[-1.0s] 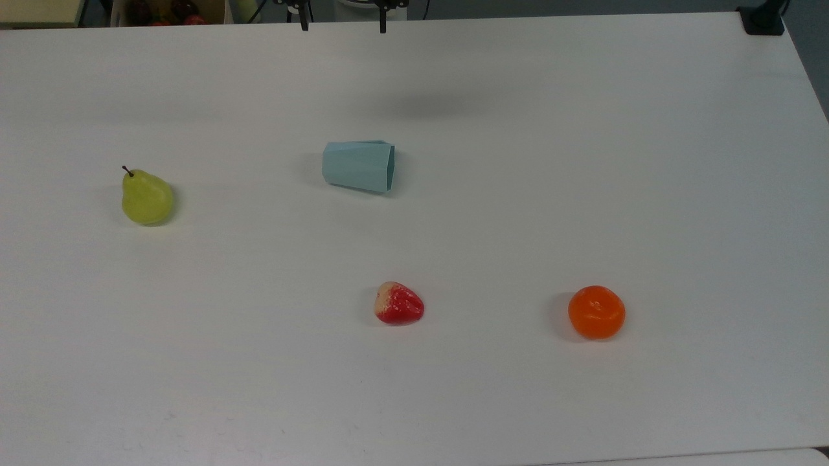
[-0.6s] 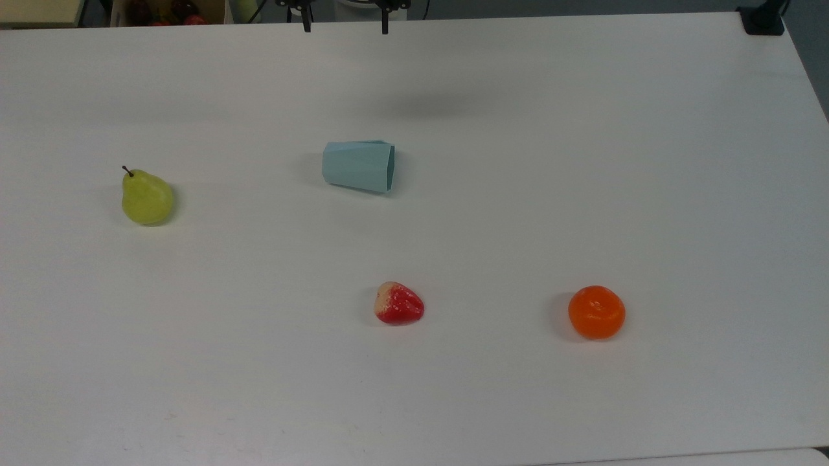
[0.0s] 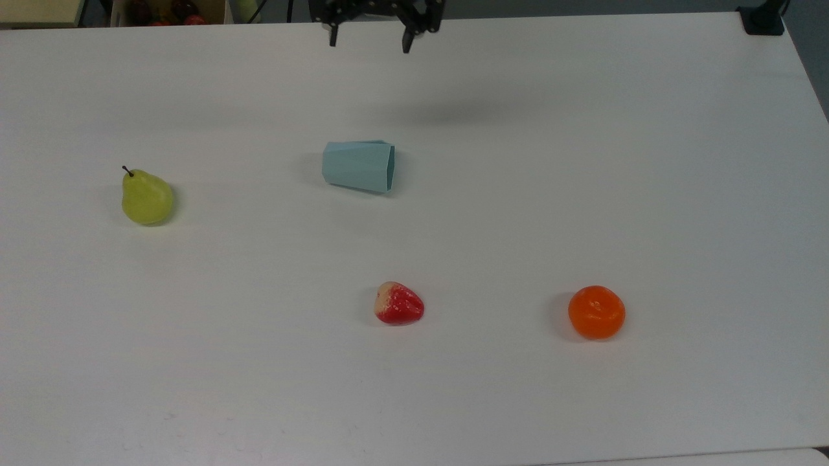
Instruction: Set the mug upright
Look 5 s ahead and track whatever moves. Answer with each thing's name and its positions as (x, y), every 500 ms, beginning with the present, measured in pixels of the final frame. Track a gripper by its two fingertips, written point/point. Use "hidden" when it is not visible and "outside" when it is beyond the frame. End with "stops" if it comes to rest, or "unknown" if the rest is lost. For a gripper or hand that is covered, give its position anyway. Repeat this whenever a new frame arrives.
teal faceted mug: (359, 167) (359, 167) (359, 167) (359, 167) (357, 165) (356, 161) (388, 158) (419, 172) (428, 185) stops
gripper: (336, 41)/(401, 48) (366, 92)/(419, 110) (369, 137)/(413, 156) (352, 148)/(385, 164) (351, 157)/(369, 166) (343, 153)/(346, 155) (357, 151)/(362, 152) (400, 188)/(404, 188) (395, 195)/(417, 193) (363, 154)/(420, 151) (306, 49)/(373, 54)

